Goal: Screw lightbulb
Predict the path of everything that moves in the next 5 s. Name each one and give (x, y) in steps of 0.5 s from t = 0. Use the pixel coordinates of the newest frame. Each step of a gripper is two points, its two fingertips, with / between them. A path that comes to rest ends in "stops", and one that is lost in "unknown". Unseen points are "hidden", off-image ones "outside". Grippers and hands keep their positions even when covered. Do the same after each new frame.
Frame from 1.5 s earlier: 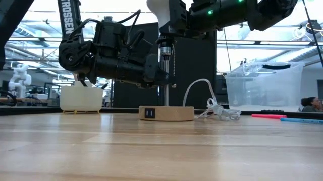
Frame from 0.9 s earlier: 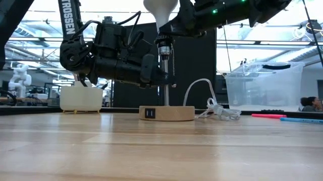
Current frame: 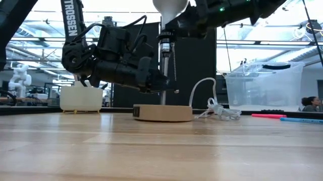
white lightbulb: (170, 6) (169, 6) (167, 6) (166, 6) (166, 6) (164, 6) (166, 5) stops
robot's right gripper: (167, 30)/(171, 36) (175, 17)/(179, 27) (174, 12)/(182, 25) (162, 5)/(173, 20) (148, 11)/(160, 22) (149, 11)/(155, 18) (150, 10)/(153, 17) (155, 6)/(153, 12) outside/(149, 6) outside/(147, 8) outside/(154, 6)

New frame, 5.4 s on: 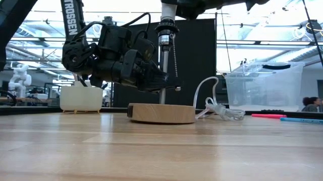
white lightbulb: (170, 3) (169, 3) (169, 2) (170, 2) (166, 3) (166, 3) (165, 3) (165, 3) stops
robot's left gripper: (180, 87)/(180, 87) (181, 87)/(180, 86) (181, 86)/(180, 86) (181, 86)/(181, 85) (181, 87)/(181, 86) (181, 87)/(181, 86) (182, 84)/(182, 84) (184, 82)/(183, 75) (174, 72)/(172, 59) (149, 55)/(144, 41) (138, 18)/(136, 10)
robot's right gripper: outside/(163, 8) outside/(170, 4) outside/(169, 5) outside/(179, 4) outside/(170, 6) outside/(178, 6) (196, 6)/(205, 11) (220, 35)/(233, 42) (219, 42)/(232, 45) (209, 33)/(218, 40) (192, 10)/(196, 22)

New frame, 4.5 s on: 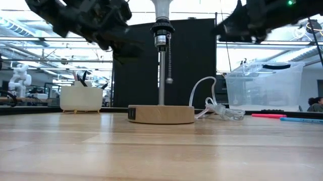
robot's left gripper: (149, 55)/(144, 41) (138, 18)/(136, 10) (141, 4)/(140, 1) (142, 4)/outside (143, 2)/outside outside outside outside (153, 14)/(152, 9) (146, 8)/(146, 5) (144, 2)/outside
robot's right gripper: (209, 33)/(218, 40) (192, 10)/(196, 22) outside/(185, 1) outside/(171, 7) outside/(175, 0) outside outside outside (175, 10)/(175, 10) (176, 1)/(176, 1) outside

